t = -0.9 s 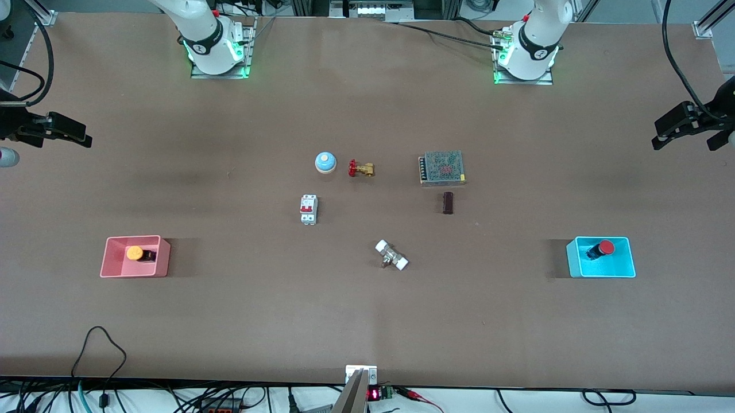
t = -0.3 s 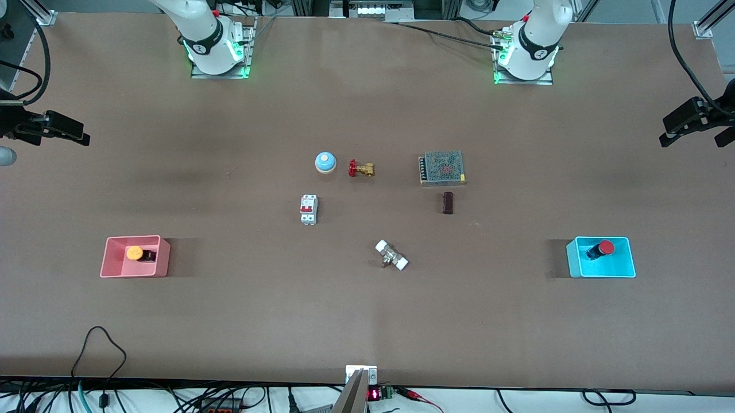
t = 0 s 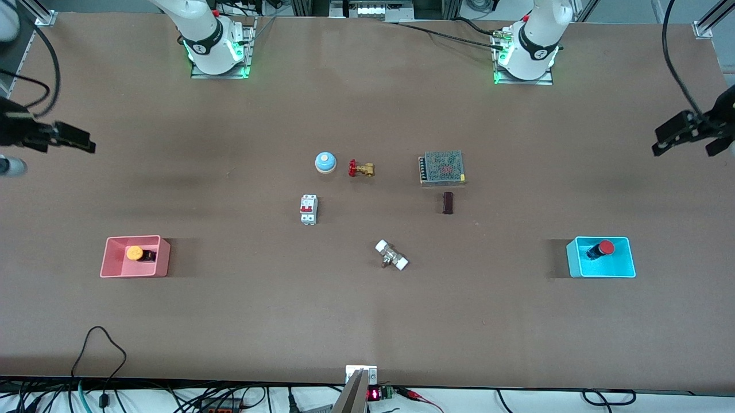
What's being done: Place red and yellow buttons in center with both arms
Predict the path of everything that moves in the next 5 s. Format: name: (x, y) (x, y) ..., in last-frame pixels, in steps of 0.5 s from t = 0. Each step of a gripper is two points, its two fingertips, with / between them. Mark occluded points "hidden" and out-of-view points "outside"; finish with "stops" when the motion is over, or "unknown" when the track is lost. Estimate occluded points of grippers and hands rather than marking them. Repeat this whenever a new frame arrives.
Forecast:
yellow push button: (141, 254) (141, 254) (141, 254) (141, 254) (141, 254) (141, 254) (140, 254) (137, 255) (130, 253) (169, 245) (228, 232)
red push button: (601, 250) (601, 250) (601, 250) (601, 250) (601, 250) (601, 251) (594, 251) (578, 248) (551, 243) (507, 238) (481, 237)
robot's left gripper: (655, 153)/(704, 154) (636, 204)/(680, 203) (622, 238)/(659, 238) (593, 243)/(626, 243) (587, 243)/(615, 243) (592, 244)/(609, 244) (607, 251)/(621, 251) (607, 240)/(623, 239) (544, 236)/(558, 234) (502, 231)/(515, 229) (475, 233)/(488, 231)
robot's right gripper: (49, 150)/(93, 151) (82, 206)/(121, 208) (104, 236)/(140, 236) (111, 246)/(146, 246) (111, 249)/(145, 249) (115, 251)/(148, 252) (120, 253)/(146, 253) (126, 255)/(140, 254) (118, 251)/(133, 250) (153, 244)/(169, 241) (217, 232)/(232, 230)

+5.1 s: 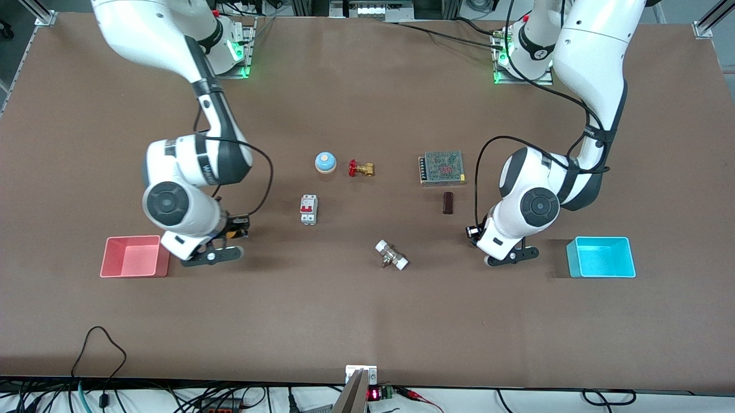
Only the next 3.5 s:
yellow push button: (234, 231) (260, 225) stops
robot's left gripper: (475, 234)/(488, 231) (477, 242)/(504, 236) (529, 236)/(560, 229) (589, 203)/(627, 202) (619, 177)/(663, 177) (638, 161)/(685, 161) (645, 152)/(692, 152) (646, 153)/(694, 153)
robot's right gripper: (222, 231)/(236, 229) (246, 225)/(260, 224) (253, 223)/(267, 223) (245, 223)/(278, 223) (222, 220)/(260, 223) (159, 211)/(198, 220) (72, 191)/(112, 196) (39, 157)/(84, 160)

